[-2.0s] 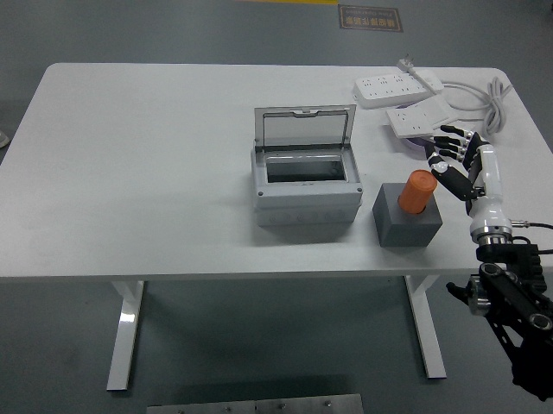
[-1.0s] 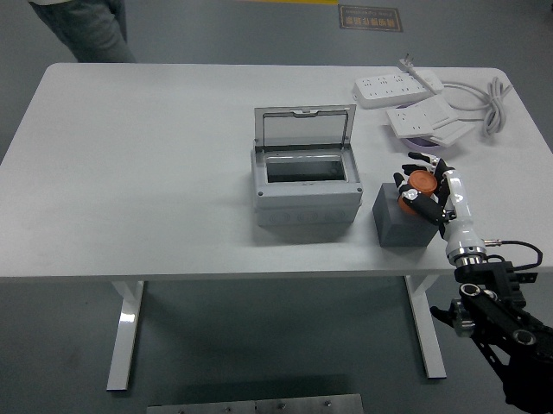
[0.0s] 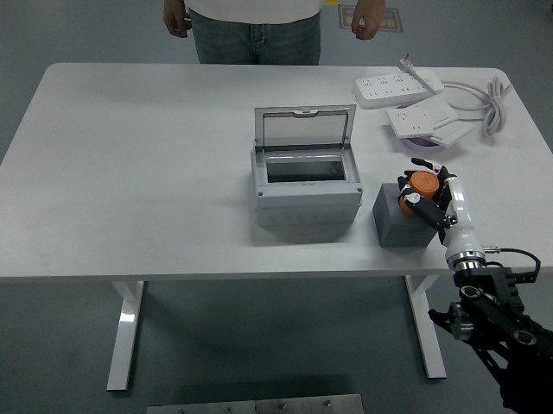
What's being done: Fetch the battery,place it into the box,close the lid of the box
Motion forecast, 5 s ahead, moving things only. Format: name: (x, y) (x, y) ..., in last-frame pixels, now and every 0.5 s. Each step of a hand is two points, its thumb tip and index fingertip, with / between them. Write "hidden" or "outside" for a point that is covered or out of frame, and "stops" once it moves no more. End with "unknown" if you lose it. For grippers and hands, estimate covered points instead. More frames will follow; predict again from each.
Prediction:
orange cylindrical battery: (417, 194) (421, 198) (420, 203) (420, 198) (417, 174) (401, 136) (347, 145) (315, 151) (312, 152) (312, 156) (312, 158)
dark gray holder block: (407, 215) (406, 218) (407, 230) stops
black and white robot hand: (401, 179)/(413, 160) (409, 183)/(411, 170) (407, 181)/(406, 169) (405, 174)/(404, 162) (397, 154)/(395, 141) (373, 125)/(370, 111) (319, 147)/(314, 134) (287, 159)/(283, 146) (284, 159)/(280, 147) (284, 162)/(280, 150) (285, 164)/(281, 152)
human hand on the left: (189, 26)/(184, 36) (204, 44)/(194, 52) (246, 107)/(229, 133) (266, 140)/(251, 163) (267, 142)/(252, 164) stops
human hand on the right: (354, 29)/(359, 37) (335, 33)/(338, 44) (334, 107)/(352, 125) (329, 138)/(355, 159) (329, 141)/(355, 161) stops

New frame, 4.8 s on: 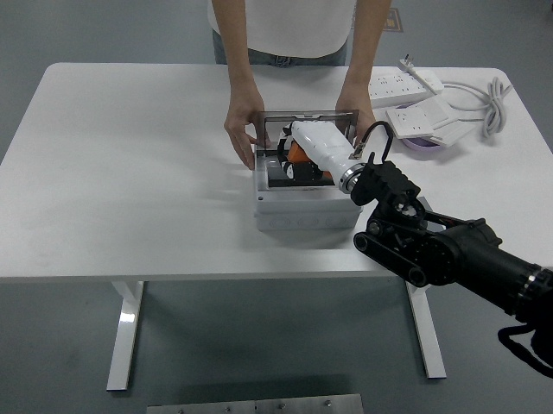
orange cylindrical battery: (311, 158) (314, 159) (314, 170) (313, 181) stops
black and white robot hand: (284, 164)/(280, 152) (286, 165)/(283, 153) (277, 166)/(280, 151) (268, 166)/(277, 147) (271, 153)/(279, 137) (287, 134)/(287, 123) (297, 82)/(296, 68) (296, 93)/(293, 85) (278, 110)/(293, 97) (268, 128)/(294, 110) (268, 146)/(294, 125)

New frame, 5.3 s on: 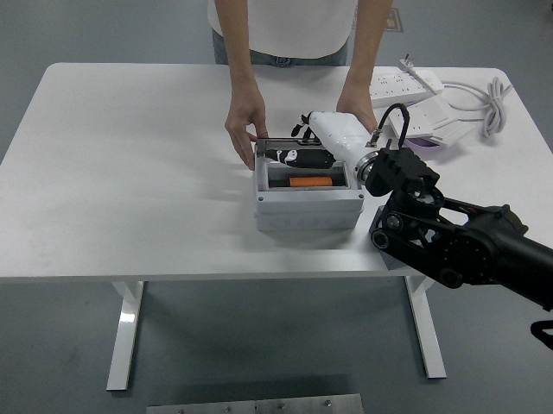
transparent hinged box lid: (307, 146) (307, 149) (308, 169) stops
black and white robot hand: (266, 154)/(293, 135) (264, 158)/(292, 140) (268, 163)/(295, 148) (280, 149)/(312, 144) (350, 105)/(362, 113) (432, 60)/(423, 72) (453, 71)/(466, 56) (452, 78)/(497, 39) (458, 73)/(503, 36) (465, 67)/(509, 29) (473, 60)/(518, 23)
human hand on the left: (267, 145)/(253, 168) (267, 145)/(253, 168) (258, 131)/(245, 155) (192, 25)/(186, 53) outside outside outside outside outside outside outside
human hand on the right: (332, 142)/(358, 165) (332, 142)/(358, 165) (331, 136)/(355, 157) (309, 89)/(329, 108) (141, 47)/(149, 53) outside outside outside outside outside outside

